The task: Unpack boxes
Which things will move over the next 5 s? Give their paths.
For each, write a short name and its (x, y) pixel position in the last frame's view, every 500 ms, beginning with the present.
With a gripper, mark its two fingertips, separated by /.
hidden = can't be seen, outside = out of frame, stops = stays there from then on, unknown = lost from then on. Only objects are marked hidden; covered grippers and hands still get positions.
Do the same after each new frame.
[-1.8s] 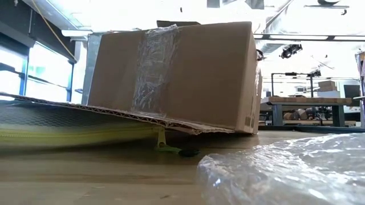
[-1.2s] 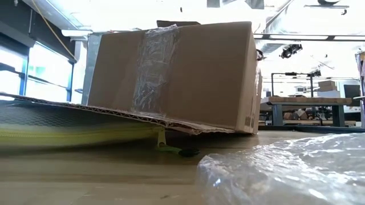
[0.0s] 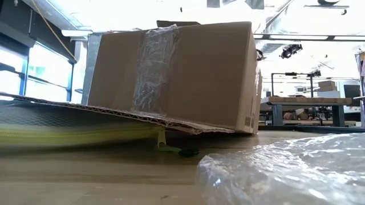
robot's left gripper: outside outside outside outside outside outside outside outside outside outside (132, 32)/(135, 31)
robot's right gripper: outside outside outside outside outside outside outside outside outside outside outside/(228, 3)

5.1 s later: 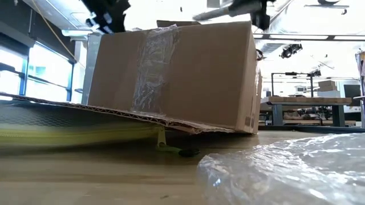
brown cardboard box: (173, 80) (231, 81) (236, 82) (241, 82) (242, 84) (246, 88) stops
clear bubble wrap: (291, 172) (325, 170) (332, 172) (339, 175) (338, 168) (338, 165) (338, 164) (338, 162) stops
grey box cutter: (216, 13) hidden hidden hidden hidden hidden hidden hidden hidden (210, 30) hidden
robot's left gripper: (125, 41)/(129, 40) (144, 51)/(146, 47) outside (184, 42)/(180, 36) (180, 64)/(176, 59) (182, 67)/(179, 63) (181, 69)/(179, 64) (180, 69)/(178, 64) (188, 26)/(188, 19) (190, 31)/(190, 29) (181, 32)/(181, 30)
robot's right gripper: (229, 9)/(230, 14) (237, 28)/(237, 31) (223, 24)/(223, 26) (224, 32)/(224, 34) (214, 39)/(214, 41) (211, 46)/(211, 48) (213, 54)/(213, 56) (226, 57)/(226, 58) (215, 40)/(214, 42) (206, 35)/(205, 36) (222, 22)/(220, 26)

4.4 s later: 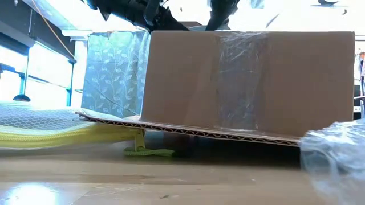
brown cardboard box: (245, 87) (245, 87) (245, 87) (245, 87) (245, 87) (245, 87) (247, 87) (254, 91) (257, 92) stops
clear bubble wrap: (337, 159) (337, 159) (337, 159) (337, 159) (337, 159) (337, 159) (337, 157) (339, 150) (340, 146) (340, 145) (340, 143)
grey box cutter: (210, 30) hidden hidden hidden hidden hidden (202, 23) (196, 35) (193, 39) stops
robot's left gripper: (190, 32)/(190, 29) (185, 35)/(185, 33) outside outside outside (184, 5)/outside (181, 42)/(178, 36) (181, 71)/(178, 65) (181, 75)/(178, 69) stops
robot's right gripper: (206, 35)/(205, 37) (217, 28)/(215, 31) outside outside outside outside (197, 4)/(198, 7) (185, 25)/(186, 27) (184, 36)/(185, 38) (181, 33)/(182, 35) (180, 35)/(181, 36)

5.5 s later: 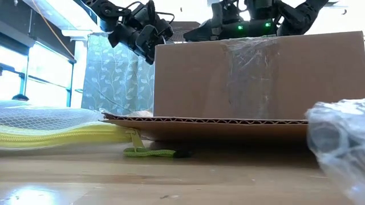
brown cardboard box: (257, 92) (257, 92) (260, 94) (264, 97) (266, 98) (268, 98) (268, 98) (268, 98) (268, 98) (266, 97) (262, 96)
clear bubble wrap: (341, 141) (341, 139) (342, 141) (342, 142) (343, 138) (345, 127) (347, 118) (347, 114) (350, 105) (351, 97) hidden
grey box cutter: (194, 42) (188, 42) (186, 41) (190, 34) (194, 30) (198, 36) (201, 40) (199, 40) (197, 40) (197, 36) (200, 30)
robot's left gripper: (180, 76)/(177, 69) (180, 76)/(177, 69) (181, 75)/(177, 69) (181, 68)/(177, 62) (192, 54)/(189, 48) (191, 76)/(190, 72) stops
robot's right gripper: (183, 39)/(184, 41) (176, 41)/(177, 43) (177, 38)/(178, 40) (178, 34)/(179, 36) (181, 19)/(183, 21) (186, 31)/(187, 33) (188, 30)/(189, 32) (188, 36)/(189, 38) (180, 47)/(180, 48) (184, 44)/(184, 45) (188, 28)/(189, 29)

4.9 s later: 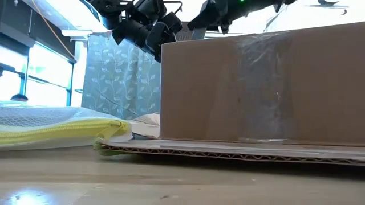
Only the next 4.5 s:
grey box cutter: (200, 30) (202, 33) (207, 35) (208, 34) (206, 35) (205, 36) (203, 36) stops
robot's right gripper: (187, 27)/(188, 29) (189, 27)/(190, 29) (194, 28)/(195, 30) (196, 28)/(197, 30) (194, 33)/(195, 35) (190, 30)/(191, 32) (190, 34)/(191, 36) (190, 37)/(191, 39) (191, 23)/(192, 25) (191, 32)/(192, 33)

